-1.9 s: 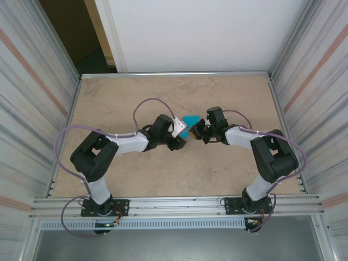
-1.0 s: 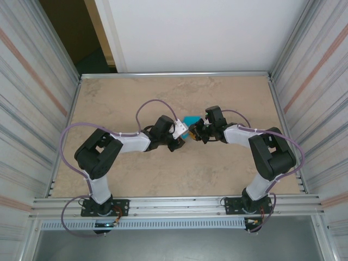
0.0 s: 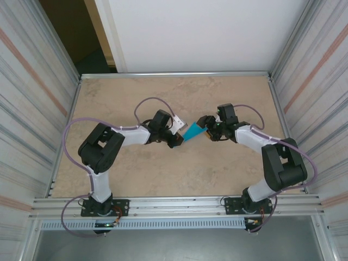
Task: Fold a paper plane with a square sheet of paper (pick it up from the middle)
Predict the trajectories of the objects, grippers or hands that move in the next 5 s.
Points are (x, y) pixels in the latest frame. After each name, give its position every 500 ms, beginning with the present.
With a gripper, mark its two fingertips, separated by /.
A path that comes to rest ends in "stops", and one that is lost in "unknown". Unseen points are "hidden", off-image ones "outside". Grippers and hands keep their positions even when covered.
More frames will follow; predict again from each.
robot's right gripper: (198, 124)/(204, 132) (195, 130)/(204, 137) (193, 135)/(202, 141) stops

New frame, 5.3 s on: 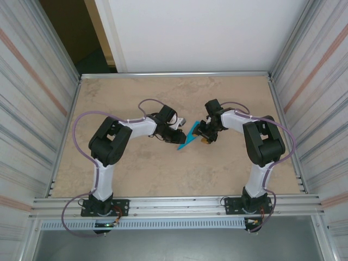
robot's left gripper: (183, 143)/(185, 143) (183, 143)/(185, 143) (183, 143)/(185, 143) (183, 143)/(185, 143) (183, 143)/(185, 143) (183, 143)/(185, 143) (183, 143)/(185, 143) (177, 140)/(182, 140) (185, 136)/(186, 136) (186, 141)/(187, 141) (185, 143)/(186, 143)
robot's right gripper: (194, 137)/(201, 142) (194, 136)/(201, 140) (190, 125)/(194, 127) (188, 131)/(190, 132) (189, 134)/(190, 134) stops

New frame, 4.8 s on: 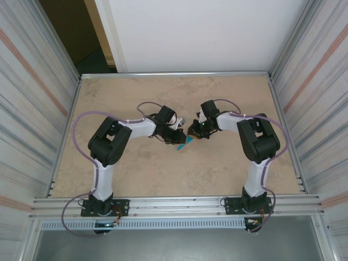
blue folded paper: (192, 133) (191, 133) (191, 133) (191, 133) (191, 133) (190, 133) (188, 133) (186, 133) stops
robot's left gripper: (186, 143)/(187, 143) (185, 144)/(185, 144) (185, 144)/(185, 144) (185, 144)/(185, 144) (184, 144)/(185, 144) (182, 145)/(183, 145) (179, 147)/(179, 147) (174, 145)/(175, 145) (176, 146)/(177, 146) stops
robot's right gripper: (188, 135)/(189, 135) (187, 133)/(189, 134) (185, 134)/(186, 135) (186, 138)/(187, 138) (186, 138)/(186, 138) (185, 138)/(185, 138) (185, 137)/(185, 137) (183, 138)/(183, 138) (179, 139)/(179, 139) (187, 132)/(189, 133) (188, 128)/(190, 128)

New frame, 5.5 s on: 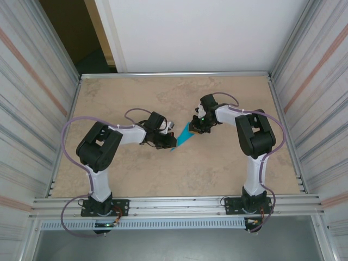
robot's left gripper: (177, 146)/(177, 146) (183, 137)/(184, 137) (184, 137)/(185, 137) (183, 137)/(184, 137) (183, 137)/(183, 137) (182, 137)/(182, 137) (182, 137)/(182, 137) (181, 138)/(182, 138) (186, 138)/(186, 138) (185, 139)/(185, 139) (172, 153)/(172, 153)
robot's right gripper: (190, 131)/(191, 131) (190, 131)/(191, 131) (190, 131)/(191, 131) (189, 126)/(190, 127) (189, 133)/(189, 133) (201, 123)/(201, 124) (195, 125)/(195, 125) (187, 132)/(187, 132) stops

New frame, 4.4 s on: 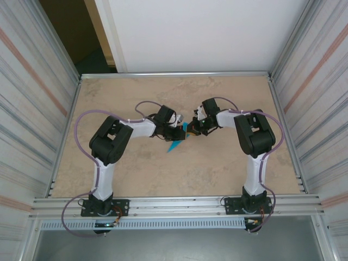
blue folded paper: (182, 135) (182, 135) (183, 134) (184, 134) (184, 134) (184, 134) (184, 134) (166, 126) (160, 133) (167, 135) (168, 136)
robot's left gripper: (185, 139)/(185, 139) (174, 150)/(175, 150) (166, 149)/(168, 149) (141, 133)/(155, 130) (138, 133)/(153, 130) (138, 134)/(153, 131) (138, 134)/(153, 131) (132, 138)/(142, 128) (134, 137)/(143, 128) (148, 142)/(156, 136) (158, 138)/(161, 135)
robot's right gripper: (186, 132)/(186, 132) (186, 132)/(186, 132) (185, 127)/(188, 128) (183, 123)/(194, 127) (182, 130)/(192, 135) (185, 132)/(191, 136) (189, 134)/(189, 134) (169, 123)/(169, 123) (168, 131)/(168, 131) (175, 133)/(176, 133) (176, 134)/(176, 134)

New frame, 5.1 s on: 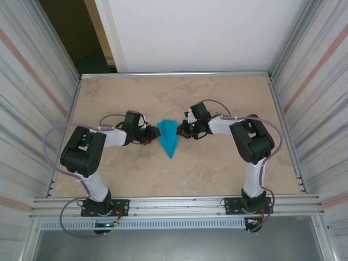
robot's right gripper: (176, 134)/(176, 134) (180, 132)/(180, 132) (182, 134)/(182, 134) (180, 132)/(185, 134) (170, 140)/(176, 141) (170, 137)/(178, 138) (167, 138)/(176, 139) (168, 138)/(178, 139) (164, 143)/(172, 144) stops

